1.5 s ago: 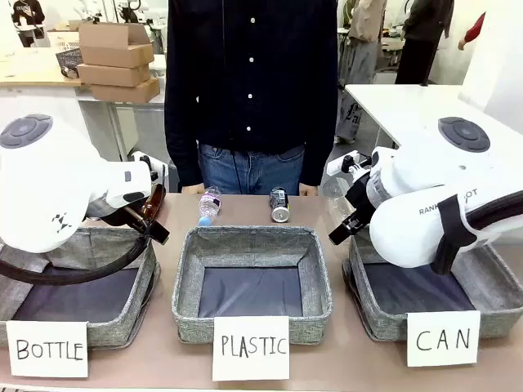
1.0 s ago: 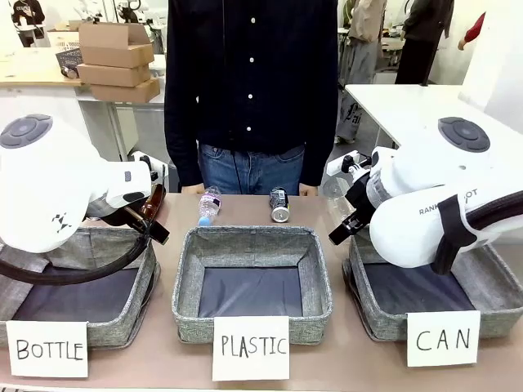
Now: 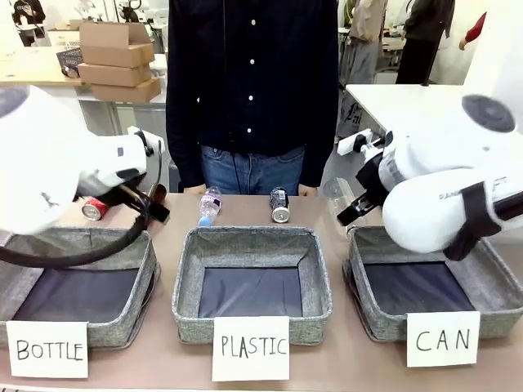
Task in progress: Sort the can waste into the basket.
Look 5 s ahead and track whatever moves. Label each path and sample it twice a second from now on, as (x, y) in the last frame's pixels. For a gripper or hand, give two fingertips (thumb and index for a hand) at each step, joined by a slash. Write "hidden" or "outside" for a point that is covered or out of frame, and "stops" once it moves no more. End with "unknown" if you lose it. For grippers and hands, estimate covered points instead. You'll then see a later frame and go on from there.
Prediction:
brown glass bottle: (151, 206) (151, 206) (151, 206) (151, 206) (151, 206) (151, 206) (194, 129) hidden hidden (159, 111) (83, 291)
hand on the left: (204, 198)/(198, 206) (205, 198)/(198, 206) (205, 198)/(198, 206) (203, 196)/(197, 204) (207, 168)/(203, 175) (171, 202)/(152, 205) (209, 136)/(184, 116) outside outside (171, 106)/(151, 116) (96, 278)/(82, 310)
robot's left gripper: (163, 220)/(134, 204) (133, 203)/(101, 182) (141, 192)/(115, 178) (89, 141)/(95, 165) (87, 129)/(94, 162) (77, 126)/(86, 159) stops
robot's right gripper: (367, 202)/(339, 220) (397, 194)/(367, 216) (392, 195)/(362, 203) (418, 170)/(419, 141) (414, 183)/(414, 147) (419, 178)/(423, 140) (418, 179)/(421, 141) (349, 192)/(323, 173) (345, 210)/(316, 197) (324, 209)/(294, 200) (294, 210)/(264, 207)

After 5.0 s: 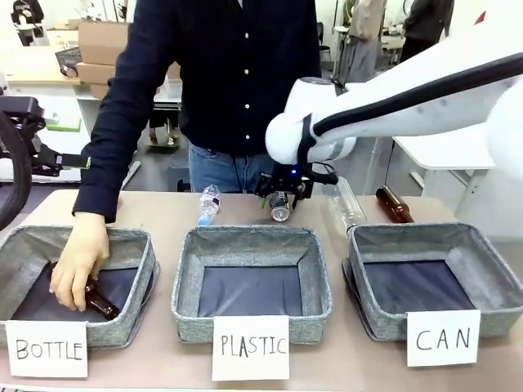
black drink can: (279, 204) (279, 205) (279, 205) (280, 205) (293, 198) (351, 208) (410, 245) (409, 266) (408, 287) stops
brown glass bottle: (83, 291) (81, 291) (79, 291) (75, 293) (67, 296) stops
small water bottle with blue cap: (209, 206) (209, 206) (209, 206) (209, 206) (209, 206) (212, 204) (217, 201) hidden hidden (247, 282) (239, 291)
hand on the left: (96, 278)/(82, 310) (132, 241)/(122, 262) (169, 204)/(162, 215) (178, 197)/(172, 205) (196, 187)/(189, 194) (217, 183)/(204, 191) (228, 198)/(204, 209) outside outside (244, 265)/(241, 288) (238, 220)/(232, 238)
robot's right gripper: (294, 210)/(264, 207) (294, 209)/(264, 209) (282, 209)/(274, 209) (286, 209)/(273, 209) (291, 206)/(278, 206) (351, 201)/(339, 202) (423, 252)/(413, 253) (433, 244)/(410, 247) (430, 240)/(406, 240) (409, 194)/(402, 165) (401, 165)/(413, 120)

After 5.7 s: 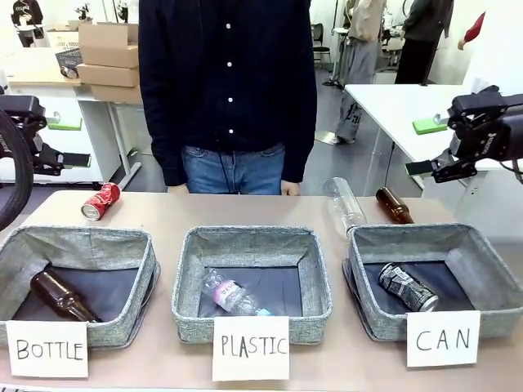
red soda can: (101, 201) (101, 201) (101, 201) (101, 201) (101, 201) (101, 201) (101, 201) (100, 202) (96, 193) (92, 182) (74, 176)
small water bottle with blue cap: (235, 295) (235, 295) (235, 295) (235, 295) (235, 295) (235, 295) (235, 295) (235, 295) (231, 293) (227, 291) (225, 291)
large clear plastic bottle: (345, 207) (345, 207) (345, 207) (345, 207) (345, 207) hidden hidden (255, 10) (258, 109) (262, 232) (263, 282)
hand on the left: (189, 197)/(181, 205) (186, 196)/(179, 204) (188, 196)/(181, 204) (199, 197)/(192, 205) (206, 197)/(199, 205) (206, 196)/(198, 205) (205, 195)/(198, 204) (205, 195)/(198, 204) (201, 196)/(194, 204) (196, 197)/(188, 205) (187, 197)/(180, 205)
hand on the right: (283, 195)/(289, 202) (278, 194)/(284, 199) (281, 193)/(287, 198) (295, 191)/(307, 197) (329, 181)/(363, 189) outside outside (257, 10)/(266, 0) (266, 77)/(279, 74) (276, 161)/(295, 166) (280, 194)/(295, 200)
robot's left gripper: (79, 126)/(88, 159) (84, 163)/(62, 172) (86, 182)/(58, 181) (86, 182)/(58, 181) (88, 188)/(58, 185) (116, 190)/(89, 193) (116, 202)/(88, 203) (107, 211)/(100, 212) (107, 210)/(98, 210) (104, 204)/(99, 204) (96, 172)/(96, 172)

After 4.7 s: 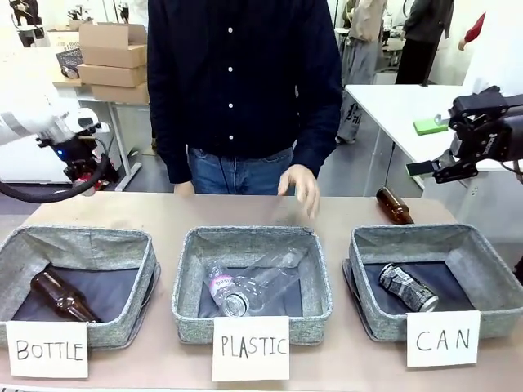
red soda can: (90, 177) (64, 175) (121, 176) (234, 177) (348, 179) (396, 229) (404, 246) (409, 249) (431, 297) (413, 278) (426, 283)
black drink can: (408, 287) (408, 287) (408, 287) (408, 287) (408, 287) (408, 287) (408, 287) (408, 287) (411, 286) (420, 271) (419, 268)
brown glass bottle: (395, 207) (395, 207) (395, 207) (395, 207) (395, 207) hidden hidden (263, 16) (245, 1) hidden hidden
hand on the left: (194, 197)/(186, 205) (183, 197)/(176, 205) outside outside outside (206, 198)/(199, 207) (207, 198)/(200, 207) (205, 197)/(198, 205) (203, 197)/(196, 205) (203, 196)/(196, 205) outside
hand on the right: (280, 194)/(302, 203) (280, 194)/(290, 199) outside outside outside (382, 204)/(400, 210) (350, 191)/(370, 199) (270, 47)/(279, 44) (244, 2)/(249, 0) outside outside
robot's left gripper: (101, 194)/(101, 194) (87, 177)/(87, 177) (82, 188)/(82, 188) (166, 171)/(166, 171) (355, 181)/(355, 181) (410, 249)/(410, 249) (416, 245)/(416, 245) (414, 270)/(406, 242) (416, 272)/(406, 237) (406, 274)/(394, 237) (321, 231)/(303, 208)
robot's right gripper: (405, 170)/(413, 128) (406, 170)/(413, 128) (406, 170)/(413, 128) (462, 169)/(465, 133) outside outside outside outside outside outside outside

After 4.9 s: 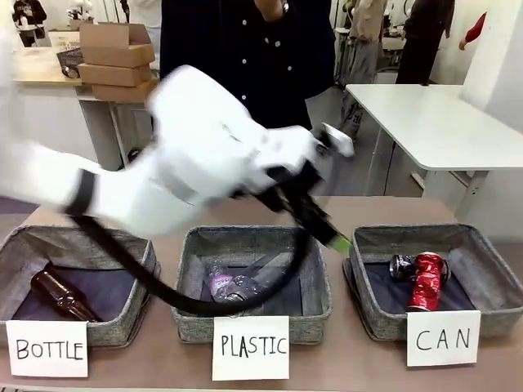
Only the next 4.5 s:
hand on the left: outside (203, 195)/(195, 204) (203, 194)/(195, 203) (229, 29)/(235, 49) (195, 115)/(190, 134) (161, 200)/(145, 219) (127, 285)/(100, 305) (144, 256)/(123, 271) (160, 226)/(147, 238) (177, 197)/(170, 205)
hand on the right: outside outside outside outside outside outside (295, 189)/(297, 194) (290, 190)/(293, 195) (285, 191)/(289, 196) (279, 192)/(285, 197)
robot's left gripper: (345, 247)/(329, 221) (195, 182)/(178, 183) (60, 116)/(65, 144) (68, 123)/(70, 149) stops
robot's right gripper: outside (507, 141)/(517, 96) (362, 173)/(353, 132) (376, 158)/(371, 115) stops

